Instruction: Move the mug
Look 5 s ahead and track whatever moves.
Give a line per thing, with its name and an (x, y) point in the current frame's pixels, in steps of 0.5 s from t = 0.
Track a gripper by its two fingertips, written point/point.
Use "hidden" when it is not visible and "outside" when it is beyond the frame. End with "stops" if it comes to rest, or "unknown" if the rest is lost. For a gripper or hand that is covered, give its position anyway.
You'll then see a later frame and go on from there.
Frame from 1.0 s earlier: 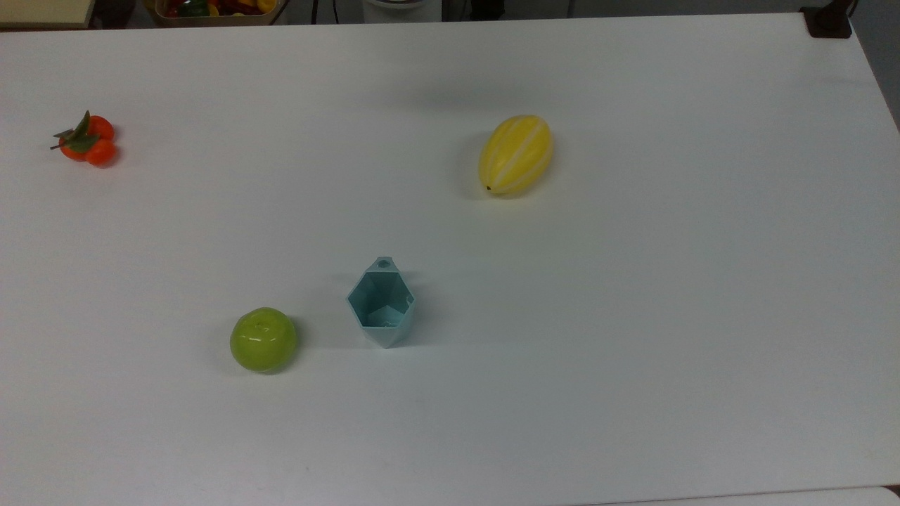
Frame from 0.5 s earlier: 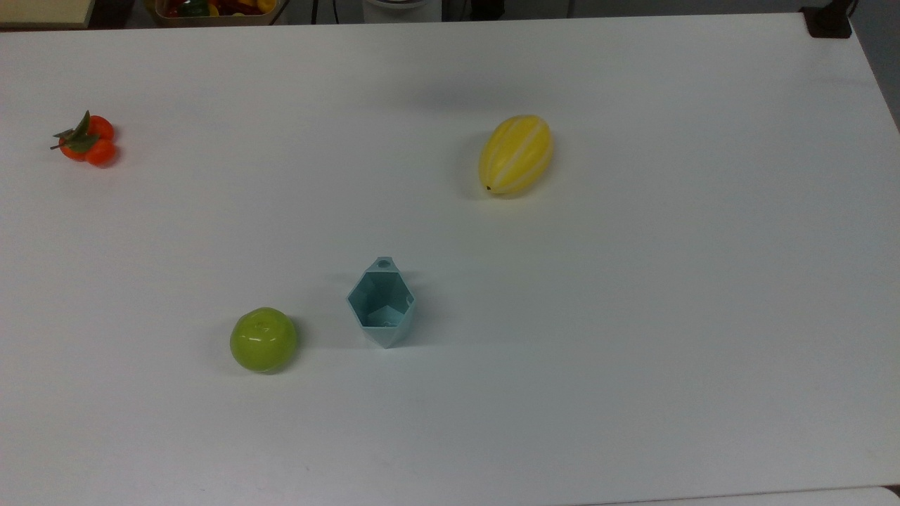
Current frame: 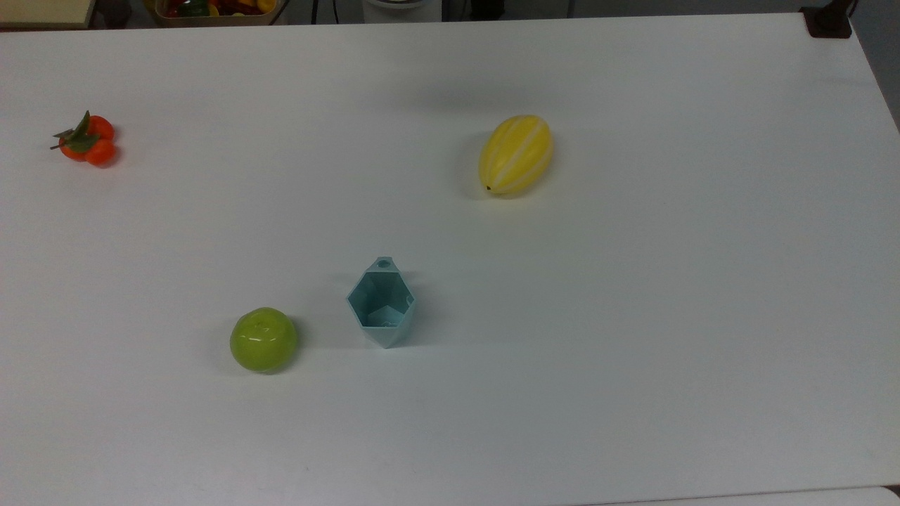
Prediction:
gripper: outside (347, 31)/(428, 31) (352, 127)/(430, 126) (354, 201)/(424, 203) (356, 240)/(419, 243) (364, 262)/(413, 263) (368, 275)/(409, 276) (368, 286)/(405, 287) (376, 289)/(391, 289) (376, 290)/(391, 290) (369, 284)/(386, 285)

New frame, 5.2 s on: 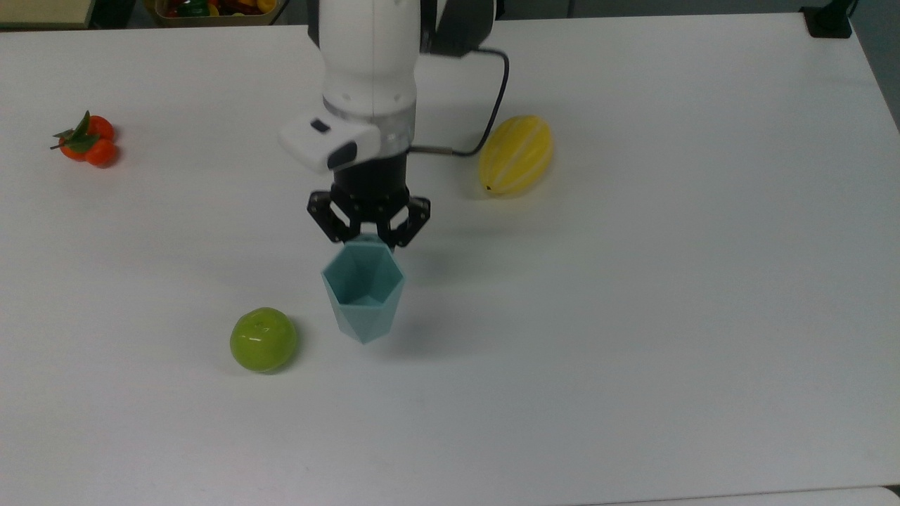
teal hexagonal mug: (363, 288) (360, 209) (366, 138) (375, 106) (369, 105) (347, 112) (336, 123) stops
gripper: (360, 265)/(378, 266) (353, 182)/(372, 183) (362, 108)/(380, 107) (369, 83)/(385, 81) (359, 81)/(373, 79) (338, 86)/(352, 85) (329, 103)/(342, 102) (328, 105)/(345, 103) (317, 103)/(359, 99) (305, 90)/(362, 86) (283, 14)/(354, 13)

